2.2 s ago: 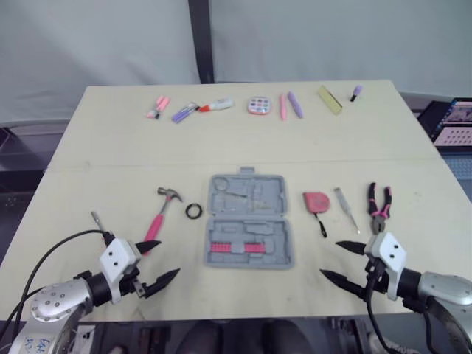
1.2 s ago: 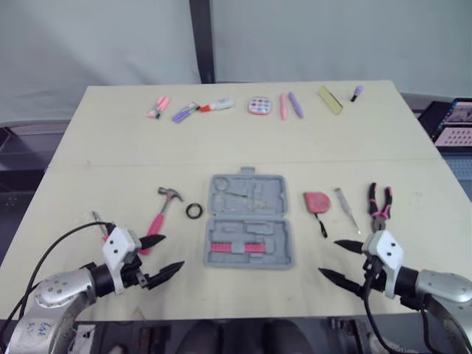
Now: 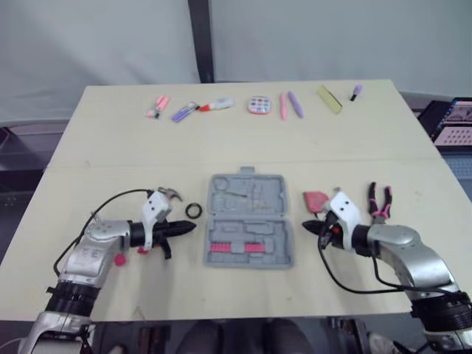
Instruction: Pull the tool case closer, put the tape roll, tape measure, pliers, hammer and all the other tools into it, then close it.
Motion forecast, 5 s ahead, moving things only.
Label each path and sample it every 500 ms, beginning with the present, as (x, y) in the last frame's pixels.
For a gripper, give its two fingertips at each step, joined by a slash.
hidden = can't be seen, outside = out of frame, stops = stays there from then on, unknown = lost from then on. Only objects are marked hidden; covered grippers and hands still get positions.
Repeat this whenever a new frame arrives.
grey tool case: (249, 221) (249, 221) (249, 221) (249, 226) (250, 236) (250, 246) (251, 256) (252, 265) (254, 271) (254, 275) (255, 275)
left gripper: (195, 223)/(197, 226) (203, 219)/(204, 222) (210, 215)/(211, 218) (213, 220)/(214, 222) (213, 230)/(214, 233) (212, 241)/(214, 243) (212, 251)/(214, 253) (212, 260)/(213, 262) (212, 266)/(214, 268) stops
right gripper: (303, 223)/(302, 225) (294, 219)/(293, 221) (285, 216)/(284, 218) (283, 220)/(282, 222) (284, 230)/(283, 231) (286, 239)/(285, 241) (287, 248)/(286, 250) (289, 257)/(288, 259) (290, 262)/(290, 264) (292, 267)/(291, 269) (292, 267)/(291, 269)

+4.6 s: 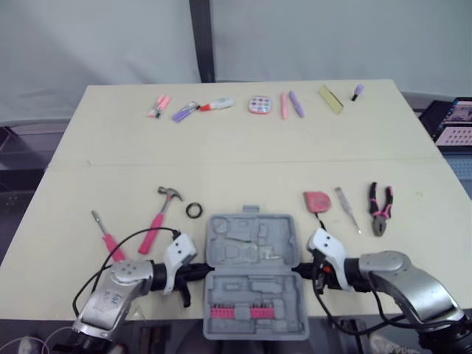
left gripper: (213, 268)/(215, 270) (215, 267)/(216, 269) (207, 266)/(209, 268) (178, 255)/(179, 257) (156, 255)/(169, 278) (147, 254)/(164, 286) (146, 254)/(163, 285) (145, 254)/(163, 284) (145, 251)/(162, 280) (152, 237)/(166, 265) (167, 210)/(174, 241)
right gripper: (292, 268)/(291, 270) (292, 267)/(291, 269) (299, 265)/(298, 268) (330, 253)/(329, 255) (339, 249)/(330, 267) (342, 247)/(331, 273) (343, 245)/(332, 274) (343, 243)/(332, 275) (340, 239)/(330, 274) (335, 236)/(325, 273) (330, 235)/(322, 274)

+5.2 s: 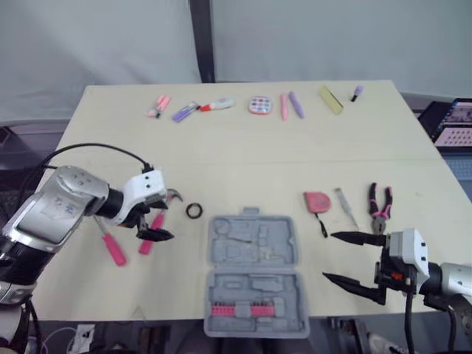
black tape roll: (194, 211) (196, 210) (196, 210) (196, 210) (198, 209) (198, 206) (196, 210) (188, 212) (184, 218) (212, 216) (224, 219)
left gripper: (169, 207)/(175, 237) (175, 203)/(182, 233) (187, 198)/(193, 227) (193, 198)/(197, 228) (197, 199)/(199, 230) (198, 201)/(199, 232) (198, 211)/(198, 216) (189, 212)/(189, 218) (187, 222)/(187, 226) (215, 221)/(215, 225) (227, 223)/(225, 227)
right gripper: (330, 235)/(322, 273) (333, 236)/(324, 274) (335, 237)/(327, 276) (338, 236)/(330, 274) (339, 237)/(332, 276) (339, 239)/(333, 277) (340, 239)/(333, 277) (343, 237)/(334, 275) (343, 232)/(334, 271) (344, 236)/(336, 274) (344, 239)/(334, 277)

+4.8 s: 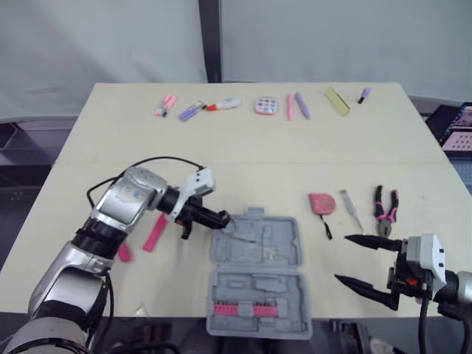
left gripper: (226, 222)/(224, 226) (229, 224)/(227, 229) (232, 225)/(230, 229) (231, 225)/(229, 230) (229, 217)/(230, 234) (225, 213)/(228, 229) (226, 217)/(228, 226) (232, 220)/(233, 230) (232, 220)/(234, 232) (215, 211)/(218, 222) (181, 244)/(185, 255)

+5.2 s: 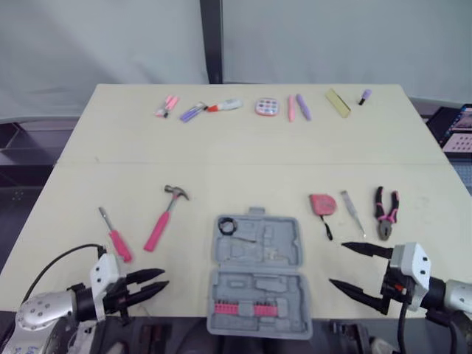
pink tape measure: (323, 204) (322, 204) (320, 203) (319, 203) (316, 202) (313, 201) (312, 203) (312, 207) (313, 214) (313, 231) (313, 247)
left gripper: (165, 271)/(170, 281) (174, 257)/(180, 278) (183, 243)/(190, 275) (191, 232)/(199, 271) (192, 228)/(200, 266) (193, 225)/(202, 262) (194, 223)/(203, 259) (193, 223)/(203, 259) (193, 224)/(203, 259) (194, 227)/(203, 263) (195, 229)/(203, 266)
right gripper: (341, 244)/(329, 279) (346, 241)/(329, 268) (351, 237)/(328, 257) (352, 233)/(326, 246) (339, 224)/(315, 235) (327, 216)/(304, 224) (321, 215)/(303, 221) (320, 220)/(309, 224) (319, 228)/(314, 230) (318, 246)/(313, 248) (318, 264)/(313, 266)

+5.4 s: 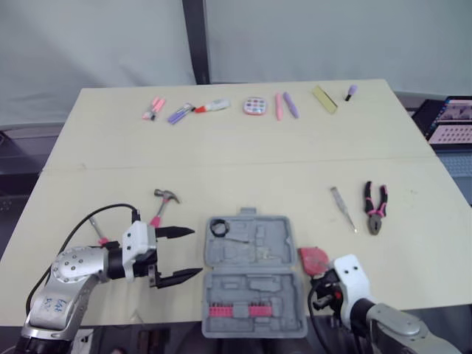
grey tool case: (251, 275) (248, 276) (245, 276) (241, 277) stops
pink tape measure: (313, 260) (314, 263) (315, 265) (316, 267) (316, 267) (316, 267) (316, 267) (316, 267) (317, 262) (317, 253) (317, 246)
left gripper: (195, 232)/(204, 268) (196, 233)/(204, 270) (197, 234)/(204, 271) (198, 235)/(204, 273) (199, 242)/(201, 283) (196, 246)/(195, 290) (195, 250)/(194, 295) (195, 253)/(195, 300) (193, 253)/(193, 300) (190, 251)/(191, 296) (187, 249)/(189, 294)
right gripper: (317, 278)/(312, 281) (322, 280)/(309, 287) (326, 282)/(307, 293) (330, 285)/(304, 299) (359, 278)/(345, 303) (350, 262)/(347, 296) (329, 252)/(332, 287) (317, 249)/(322, 283) (316, 245)/(320, 278) (317, 238)/(320, 268) (318, 232)/(319, 261)

